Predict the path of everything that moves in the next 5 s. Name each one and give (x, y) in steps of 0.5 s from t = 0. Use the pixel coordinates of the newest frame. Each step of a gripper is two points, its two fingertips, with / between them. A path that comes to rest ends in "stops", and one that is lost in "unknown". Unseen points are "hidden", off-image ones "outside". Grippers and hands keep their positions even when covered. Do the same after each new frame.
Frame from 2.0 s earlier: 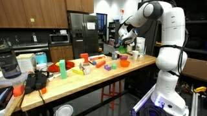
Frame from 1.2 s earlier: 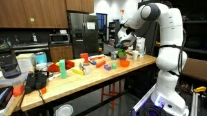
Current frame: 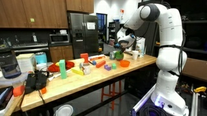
green bowl: (119, 55) (117, 56) (116, 56) (121, 54) (125, 52) (130, 50) (132, 49) (127, 49) (124, 52) (123, 55) (121, 56)
gripper: (120, 54)/(121, 54) (118, 55)/(118, 54) (118, 55)/(118, 54) (123, 52)/(123, 52) (132, 49)/(132, 49) (139, 47)/(139, 46) (134, 46)/(134, 46) (128, 47)/(128, 47) (125, 51)/(125, 50) (123, 53)/(124, 53) (122, 54)/(122, 54)

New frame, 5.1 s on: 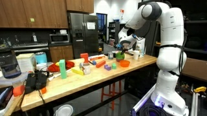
green bowl: (120, 56) (118, 56) (121, 54) (127, 50) (134, 48) (136, 46) (131, 46) (126, 49) (121, 53) (119, 56) (118, 56)
gripper: (121, 55)/(121, 54) (119, 55)/(119, 54) (122, 52)/(122, 51) (127, 49)/(127, 48) (135, 45)/(135, 45) (137, 43)/(137, 43) (132, 44)/(132, 43) (125, 46)/(125, 45) (121, 50)/(121, 50) (119, 54)/(119, 54) (118, 54)/(118, 54)

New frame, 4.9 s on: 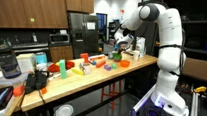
green bowl: (117, 56) (120, 54) (126, 50) (132, 46) (129, 47) (125, 50) (123, 53) (122, 55) (120, 56) stops
gripper: (118, 54)/(118, 54) (120, 52)/(120, 52) (125, 47)/(125, 46) (133, 43)/(133, 43) (129, 44)/(129, 44) (124, 48)/(124, 48) (123, 51)/(123, 50) (122, 53)/(122, 52) (120, 54)/(120, 54) (118, 54)/(119, 53) (118, 54)/(119, 51)

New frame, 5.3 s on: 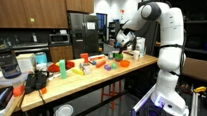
green bowl: (119, 56) (119, 56) (119, 56) (119, 56) (119, 56) (118, 56) (118, 55) (120, 54) (125, 54) (131, 55) (130, 55)
purple bowl: (119, 59) (119, 59) (119, 59) (119, 59) (119, 59) (118, 59) (118, 59) (118, 58) (122, 58) (124, 58) (121, 59)
gripper: (119, 54)/(120, 50) (121, 53)/(123, 49) (120, 53)/(122, 49) (119, 53)/(121, 50) (119, 54)/(121, 51) (119, 54)/(119, 53) (119, 53)/(119, 53) (121, 51)/(121, 51) (126, 50)/(126, 50) (133, 51)/(133, 51) (132, 52)/(132, 52)

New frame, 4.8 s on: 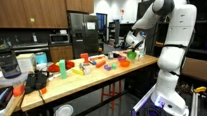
green bowl: (132, 55) (128, 56) (123, 58) (123, 59) stops
purple bowl: (122, 59) (120, 59) (114, 58) stops
gripper: (133, 52)/(133, 52) (130, 53)/(130, 53) (124, 55)/(124, 55) (122, 57)/(123, 56) (121, 57)/(124, 54) (119, 56)/(123, 53) (117, 55)/(121, 52) (117, 55)/(120, 52) (118, 55)/(120, 52) (118, 57)/(120, 54) (118, 57)/(120, 54)

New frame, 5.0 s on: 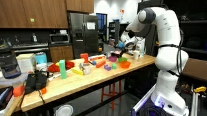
gripper: (118, 57)/(120, 54) (122, 55)/(124, 52) (124, 52)/(126, 47) (123, 48)/(124, 44) (117, 44)/(118, 40) (113, 49)/(115, 46) (113, 53)/(116, 50) (112, 54)/(115, 53) (112, 58)/(115, 57) (112, 58)/(115, 57) (114, 57)/(117, 56)

